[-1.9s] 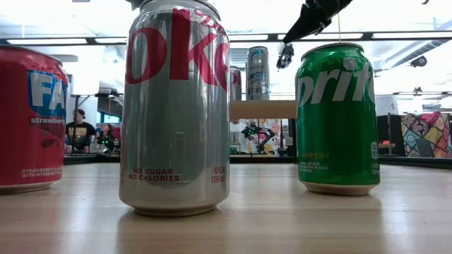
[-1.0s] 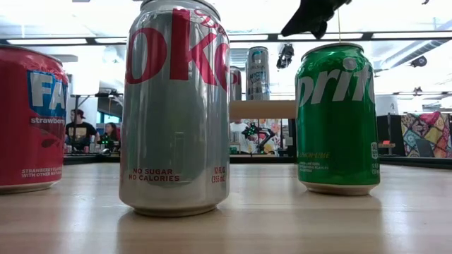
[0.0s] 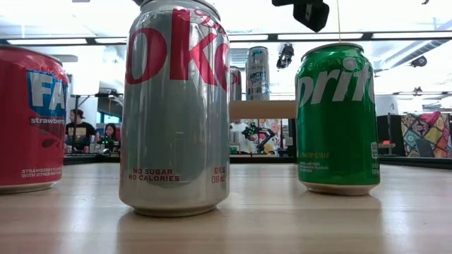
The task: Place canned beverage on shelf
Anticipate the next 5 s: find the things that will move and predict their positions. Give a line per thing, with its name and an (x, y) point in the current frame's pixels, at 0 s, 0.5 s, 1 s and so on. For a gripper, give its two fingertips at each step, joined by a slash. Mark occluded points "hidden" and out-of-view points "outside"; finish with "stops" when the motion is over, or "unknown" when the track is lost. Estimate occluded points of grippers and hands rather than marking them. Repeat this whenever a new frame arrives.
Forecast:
robot's right gripper: (273, 0)/(273, 0) outside (406, 10)/(406, 10) (447, 4)/(447, 4) outside outside outside outside outside outside outside

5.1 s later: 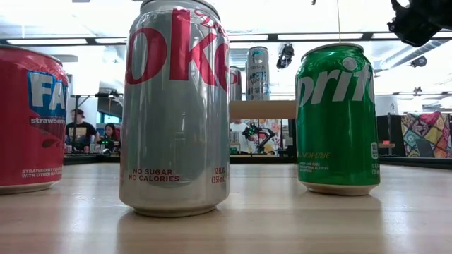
slim silver Celsius can: hidden hidden hidden (288, 29) (282, 33) (276, 38) (270, 39) (263, 33) (256, 28) (239, 27) (223, 26)
robot's left gripper: outside outside outside (238, 7)/outside (257, 41)/(264, 40) (260, 46)/(267, 45) (259, 45)/(270, 41) (257, 46)/(266, 44) (254, 32)/(264, 29) (232, 6)/outside outside
robot's right gripper: outside (425, 25)/(444, 39) (328, 1)/(336, 18) (283, 14)/(290, 29) (279, 13)/(286, 30) (274, 11)/(281, 29) (263, 10)/(271, 27) outside/(263, 20) outside outside outside

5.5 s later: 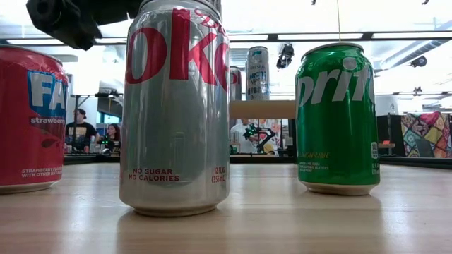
slim silver Celsius can: (206, 25) (206, 25) (206, 25) (207, 25) (210, 24) (222, 23) (248, 22) (274, 21) (288, 37) (290, 46) (291, 52)
robot's left gripper: outside outside outside outside (207, 4)/outside outside outside outside outside outside outside
robot's right gripper: outside outside outside outside outside outside outside outside/(263, 6) (272, 24)/(278, 32) (273, 31)/(279, 38) (275, 37)/(282, 45)

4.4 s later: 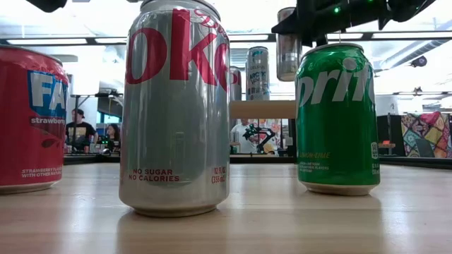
slim silver Celsius can: (290, 44) (291, 51) (293, 57) (294, 61) (292, 65) (289, 68) stops
robot's right gripper: (273, 30)/(279, 37) (275, 37)/(282, 45) (276, 43)/(283, 50) (277, 46)/(284, 52) (278, 48)/(285, 54) (271, 56)/(278, 61) (271, 57)/(280, 63) (268, 49)/(279, 57) (263, 28)/(274, 36) outside/(273, 5) (278, 5)/(279, 9)

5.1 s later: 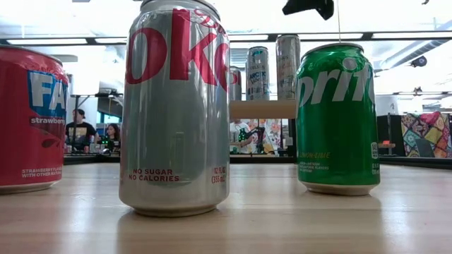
robot's right gripper: (282, 12)/(282, 12) (291, 38)/(291, 38) (293, 42)/(293, 42) (296, 45)/(296, 45) (298, 46)/(298, 46) (298, 47)/(298, 47) (308, 43)/(308, 43) (299, 51)/(299, 51) (292, 60)/(292, 60) (294, 54)/(294, 54) (295, 56)/(295, 56)

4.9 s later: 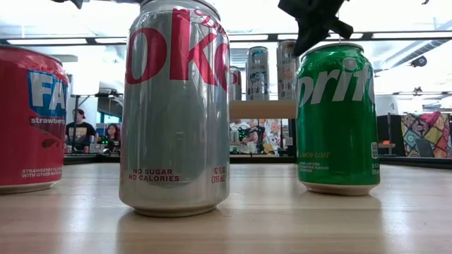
robot's right gripper: (295, 55)/(295, 55) (295, 56)/(295, 56) (294, 58)/(294, 58) (293, 59)/(293, 59) (291, 59)/(291, 59) (290, 59)/(290, 59) (286, 59)/(286, 59) (289, 62)/(289, 62) (285, 65)/(285, 65) (282, 65)/(282, 65) (281, 61)/(281, 61)

